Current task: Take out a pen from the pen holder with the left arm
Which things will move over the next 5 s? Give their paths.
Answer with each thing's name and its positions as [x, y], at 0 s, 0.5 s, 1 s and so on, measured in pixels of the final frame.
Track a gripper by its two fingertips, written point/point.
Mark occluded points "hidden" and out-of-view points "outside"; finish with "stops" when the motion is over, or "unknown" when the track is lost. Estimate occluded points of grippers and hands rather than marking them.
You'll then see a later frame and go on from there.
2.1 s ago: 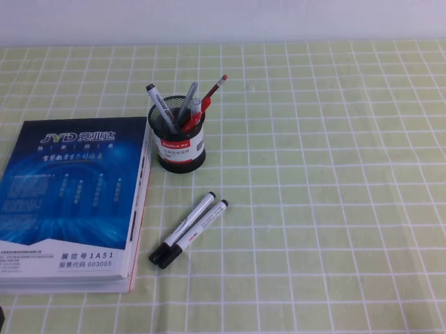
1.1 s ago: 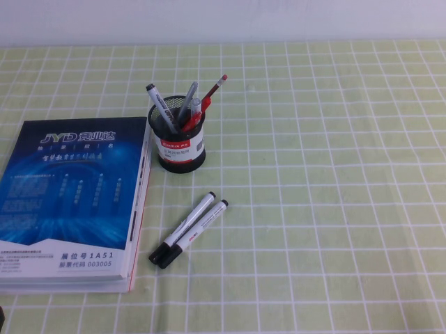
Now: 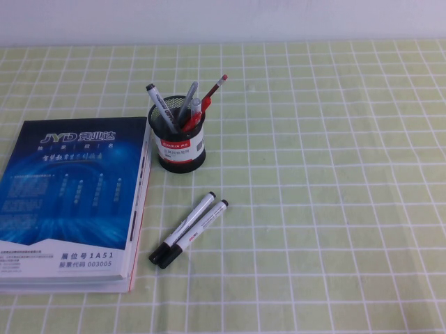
robot's left gripper: outside [19, 159]/[19, 159] [60, 147]/[60, 147] [85, 155]/[85, 155] [107, 135]/[107, 134] [107, 110]/[130, 95] [127, 96]/[148, 81] [140, 95]/[160, 82] [144, 95]/[163, 83] [152, 92]/[156, 90] [149, 75]/[153, 73]

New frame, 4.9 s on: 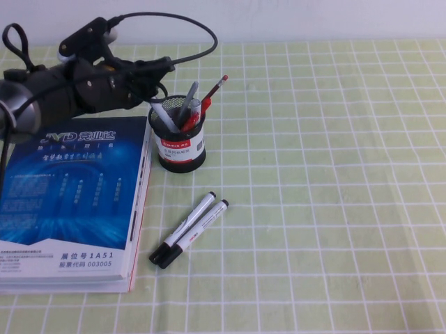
white marker with black cap: [168, 121] [146, 87] [152, 151] [158, 214] [189, 244] [197, 238] [197, 241] [198, 244] [202, 246] stops
robot's left gripper: [150, 85]/[155, 82] [132, 33]/[138, 32] [111, 72]/[118, 73] [188, 156]/[194, 159] [221, 204]/[226, 207] [230, 203]/[235, 206] [231, 211]/[236, 214] [230, 211]/[235, 215] [231, 195]/[243, 205] [218, 161]/[219, 162] [153, 200]/[154, 200]

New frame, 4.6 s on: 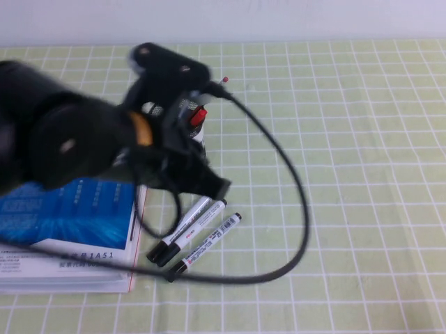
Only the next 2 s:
robot's left gripper: [200, 164]/[200, 164] [145, 219]/[145, 219] [132, 243]/[133, 243] [39, 234]/[39, 235] outside

